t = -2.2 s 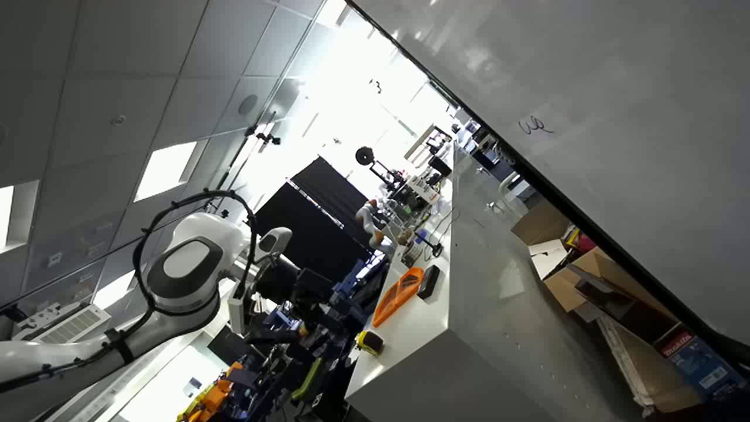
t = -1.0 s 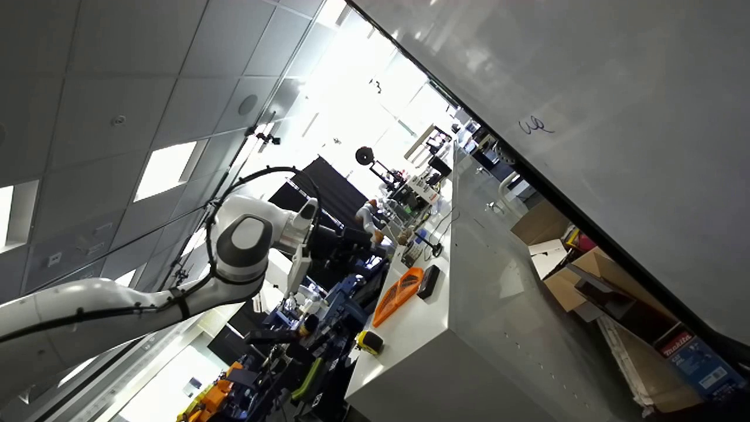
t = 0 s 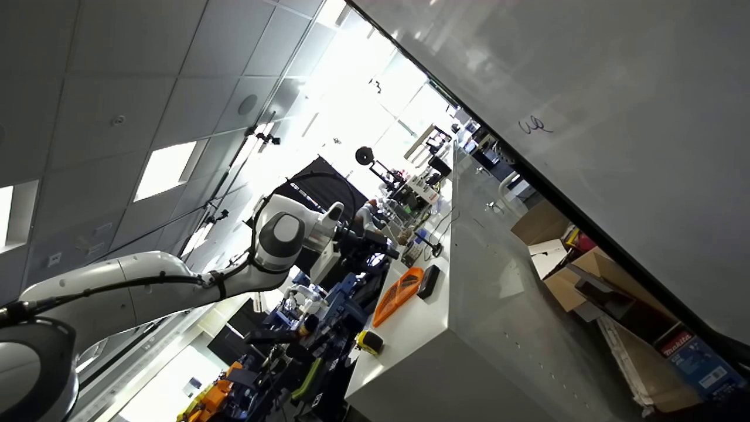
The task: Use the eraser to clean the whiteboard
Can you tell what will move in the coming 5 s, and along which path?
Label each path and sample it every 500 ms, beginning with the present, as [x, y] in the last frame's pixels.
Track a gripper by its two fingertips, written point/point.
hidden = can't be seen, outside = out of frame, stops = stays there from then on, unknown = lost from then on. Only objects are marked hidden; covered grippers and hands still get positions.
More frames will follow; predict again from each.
black whiteboard eraser: [429, 281] [429, 281] [429, 281] [429, 281] [429, 281] [429, 281] [429, 281] [429, 281] [430, 280] [423, 276] [407, 267]
gripper: [398, 255]/[382, 272] [399, 251]/[383, 268] [414, 256]/[397, 271] [421, 265]/[404, 280] [425, 263]/[408, 278] [429, 261]/[412, 275] [433, 265]/[415, 277] [437, 269]/[419, 281] [436, 274]/[425, 281] [433, 271]/[423, 278] [414, 257]/[406, 268]

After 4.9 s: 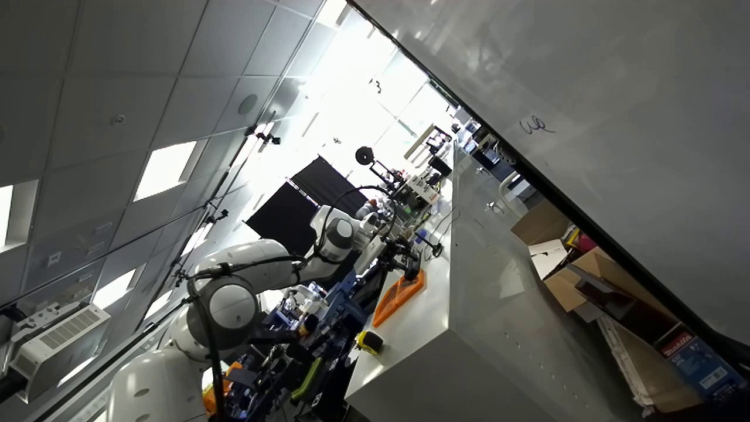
black whiteboard eraser: [411, 268] [377, 257] [370, 256] [365, 254] [380, 238] [401, 206] [411, 195] [421, 185] [432, 173] [452, 145] [458, 133]
gripper: [417, 258]/[409, 268] [391, 251]/[384, 266] [379, 248]/[373, 267] [377, 251]/[371, 270] [386, 228]/[384, 249] [398, 196]/[400, 219] [408, 174]/[412, 202] [410, 171]/[414, 200] [429, 158]/[435, 188] [446, 125]/[456, 156] [449, 123]/[460, 154]

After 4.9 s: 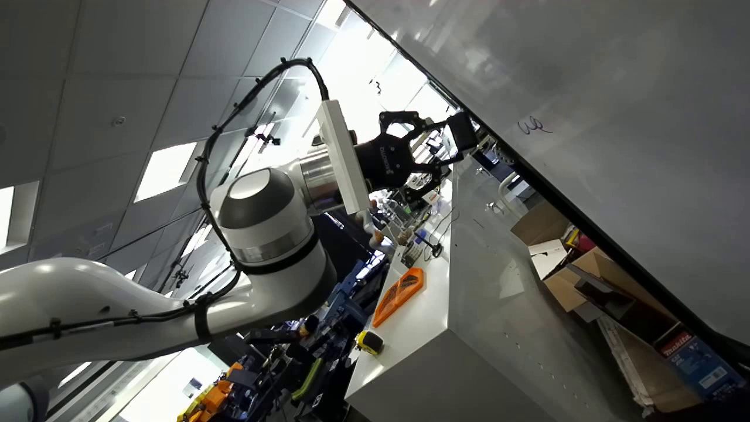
black whiteboard eraser: [458, 134] [456, 119] [453, 107] [460, 109] [473, 117] [486, 125] [493, 126] [495, 123] [493, 117] [496, 114] [509, 122]
gripper: [449, 123]/[460, 153] [447, 115]/[461, 144] [435, 99]/[453, 125] [466, 110]/[485, 136] [468, 113]/[486, 138] [478, 125]/[494, 150] [482, 117]/[499, 142] [480, 119]/[497, 143] [477, 109]/[494, 133] [482, 106]/[499, 130] [493, 112]/[509, 137]

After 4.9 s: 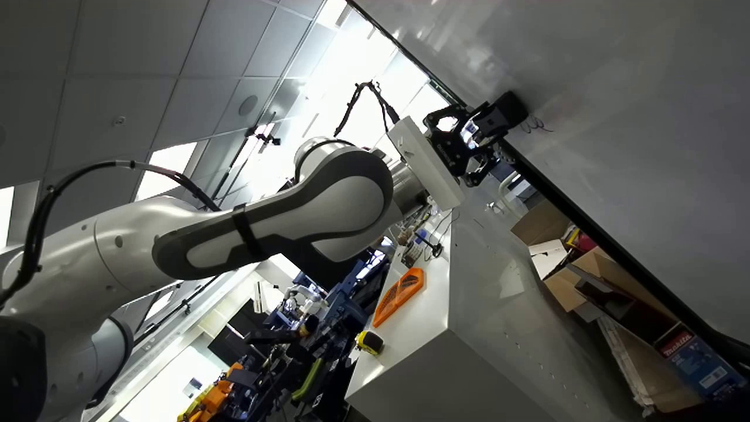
black whiteboard eraser: [500, 116] [533, 139] [563, 159] [553, 150] [517, 120] [502, 103] [527, 111] [589, 145] [605, 158] [549, 129] [520, 110]
gripper: [488, 109]/[504, 133] [515, 127]/[530, 153] [552, 151]/[566, 179] [545, 145]/[559, 173] [488, 102]/[505, 127] [474, 86]/[492, 111] [504, 97]/[522, 126] [577, 136]/[593, 170] [596, 149]/[610, 184] [523, 119]/[540, 147] [494, 98]/[512, 125]

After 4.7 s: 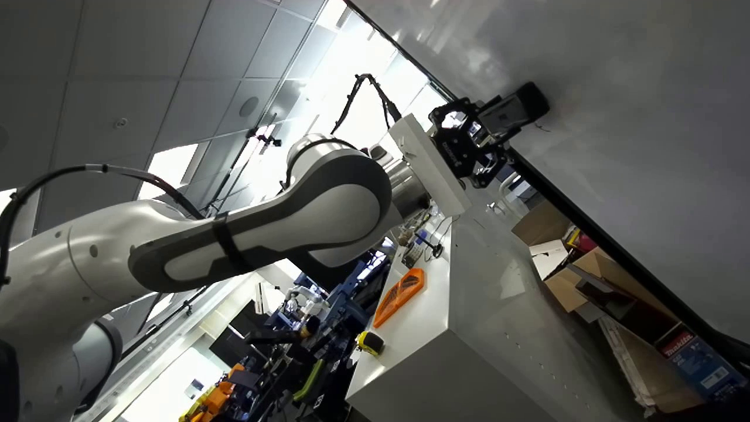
black whiteboard eraser: [514, 110] [525, 109] [549, 118] [601, 159] [566, 190] [530, 203] [502, 211] [478, 229] [446, 255] [412, 261] [398, 263]
gripper: [499, 103]/[517, 130] [499, 97]/[517, 125] [531, 109]/[550, 138] [582, 149]/[599, 181] [559, 180]/[571, 210] [514, 202]/[522, 230] [491, 195]/[497, 224] [471, 210]/[473, 237] [448, 240]/[444, 264] [406, 241]/[399, 263] [403, 248]/[394, 270]

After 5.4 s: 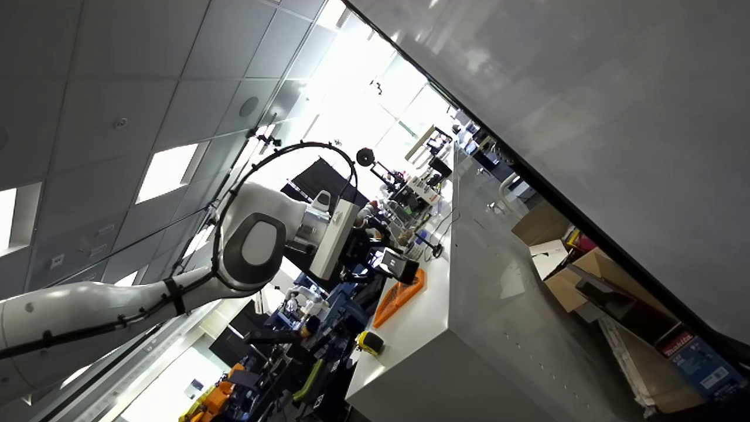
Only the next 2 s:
black whiteboard eraser: [397, 266] [396, 279] [405, 290] [415, 301] [424, 313]
gripper: [401, 251]/[393, 273] [399, 266]/[391, 285] [412, 280]/[403, 297] [420, 297]/[411, 313] [424, 295]/[413, 318]

